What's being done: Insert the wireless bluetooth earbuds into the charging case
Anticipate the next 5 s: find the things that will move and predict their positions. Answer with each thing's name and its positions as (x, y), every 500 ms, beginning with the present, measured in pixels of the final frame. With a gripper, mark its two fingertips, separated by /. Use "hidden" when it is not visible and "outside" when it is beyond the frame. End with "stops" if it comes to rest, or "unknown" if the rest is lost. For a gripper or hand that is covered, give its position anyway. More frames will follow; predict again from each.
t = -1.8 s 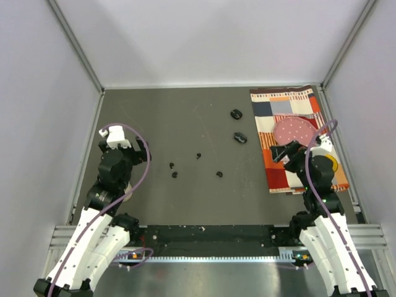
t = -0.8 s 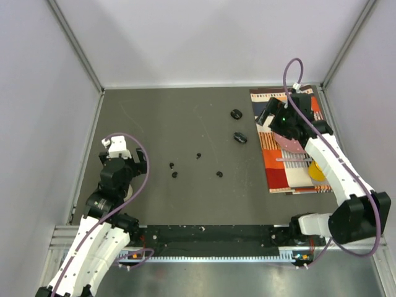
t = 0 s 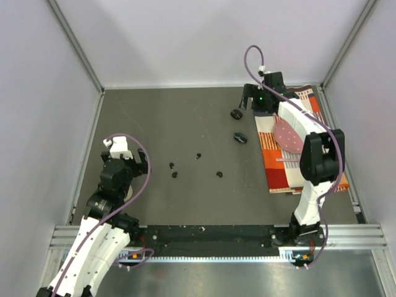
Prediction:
black earbud charging case: (236, 114) (236, 114) (236, 114) (236, 114) (236, 114) (234, 118) (228, 126) (224, 126) stops
robot's right gripper: (239, 108)/(257, 110) (236, 112)/(250, 108) (226, 111)/(240, 105) (231, 116)/(243, 110) (231, 116)/(239, 111) (232, 117)/(238, 114) (223, 127)/(232, 128) (213, 131)/(228, 132) (217, 126)/(232, 125) (217, 121)/(231, 119) (216, 125)/(230, 124)

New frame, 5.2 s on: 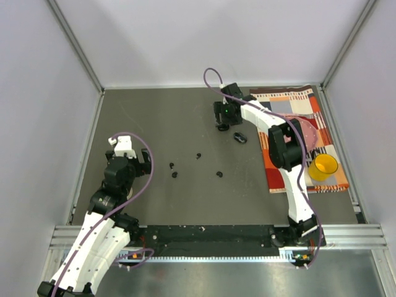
black earbud charging case: (223, 126) (222, 127) (218, 125) (216, 108) (222, 108) (222, 110) (213, 119) (210, 123) (208, 127) stops
robot's left gripper: (127, 158)/(149, 157) (127, 159)/(149, 157) (127, 159)/(149, 157) (126, 158)/(148, 157) (125, 158)/(148, 156) (138, 146)/(159, 152) (168, 123)/(178, 127) (183, 131)/(195, 153) (196, 127)/(210, 152) (203, 121)/(216, 142) (204, 121)/(215, 137)
robot's right gripper: (216, 126)/(229, 125) (216, 128)/(227, 127) (212, 130)/(220, 130) (215, 103)/(213, 109) (223, 106)/(217, 110) (224, 108)/(218, 112) (213, 118)/(208, 122) (209, 123)/(209, 126) (207, 126)/(208, 131) stops

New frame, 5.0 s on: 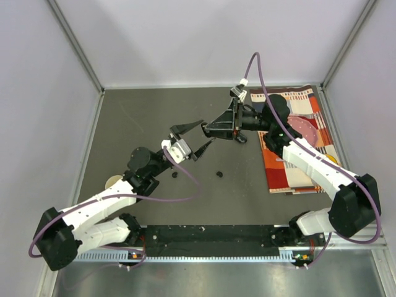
black earbud charging case: (207, 129) (206, 129) (209, 133) (210, 137) (210, 138) (210, 138) (210, 138) (211, 135) (224, 127) stops
robot's left gripper: (204, 121)/(215, 137) (205, 119)/(216, 134) (207, 122)/(216, 134) (209, 130)/(216, 142) (208, 131)/(214, 143) (208, 131)/(214, 143) (207, 132)/(213, 144) (202, 123)/(216, 147) (188, 128)/(205, 147) (192, 118)/(200, 131) (204, 118)/(205, 130)
robot's right gripper: (205, 128)/(205, 133) (205, 127)/(204, 132) (204, 127)/(205, 134) (206, 126)/(218, 125) (208, 138)/(220, 134) (206, 141)/(214, 138) (209, 140)/(210, 139) (209, 138)/(211, 137) (227, 128)/(228, 128) (226, 129)/(227, 128) (225, 131)/(226, 130)

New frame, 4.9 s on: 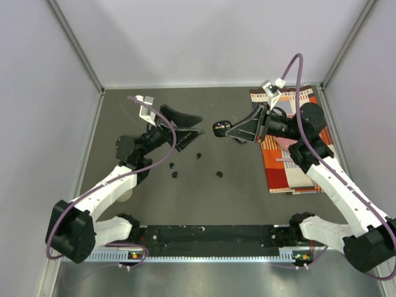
black earbud charging case: (222, 129) (221, 129) (220, 128) (219, 128) (212, 131) (208, 134) stops
robot's left gripper: (202, 118)/(203, 130) (212, 123)/(211, 131) (217, 127)/(217, 131) (219, 129)/(220, 133) (202, 130)/(205, 135) (205, 133)/(208, 138) (206, 132)/(208, 137) (203, 129)/(211, 143) (203, 127)/(211, 141) (207, 130)/(213, 141) (207, 128)/(214, 139)
robot's right gripper: (226, 131)/(226, 130) (223, 132)/(223, 131) (221, 131)/(221, 130) (218, 134)/(221, 128) (216, 126)/(219, 131) (209, 128)/(211, 136) (207, 131)/(208, 136) stops

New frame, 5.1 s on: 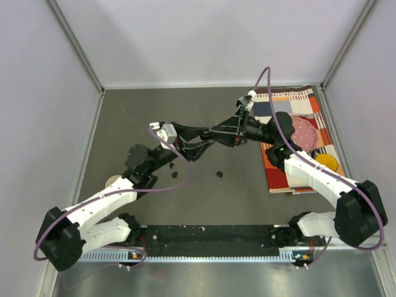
black earbud charging case: (207, 135) (207, 135) (207, 135) (207, 136) (206, 140) (203, 146) (203, 150) (202, 152) (196, 156) (185, 158) (177, 158)
robot's left gripper: (208, 129)/(214, 140) (208, 128)/(215, 140) (211, 130)/(215, 138) (212, 131)/(215, 137) (207, 137)/(210, 142) (205, 143)/(207, 148) (208, 147)/(210, 152) (209, 150)/(211, 156) (202, 155)/(204, 161) (189, 156)/(192, 163) (181, 156)/(185, 162)
robot's right gripper: (209, 130)/(208, 135) (209, 130)/(208, 136) (209, 130)/(208, 136) (209, 131)/(208, 136) (210, 128)/(212, 133) (210, 143)/(219, 137) (207, 149)/(217, 142) (205, 143)/(217, 136) (203, 136)/(217, 130) (214, 125)/(229, 127) (216, 143)/(229, 146)

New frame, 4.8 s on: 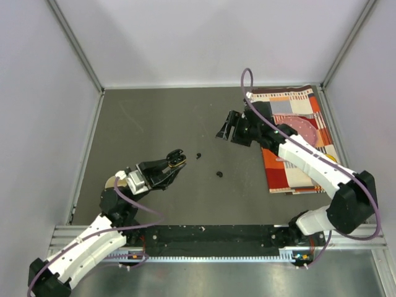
robot's left gripper: (181, 156)/(185, 162) (181, 157)/(185, 162) (178, 155)/(182, 160) (175, 156)/(179, 161) (172, 157)/(177, 162) stops
robot's right gripper: (217, 136)/(230, 140) (211, 150)/(226, 154) (207, 143)/(221, 151) (194, 140)/(204, 146) (195, 149)/(203, 153) (194, 151)/(202, 154) (196, 152)/(202, 155) stops

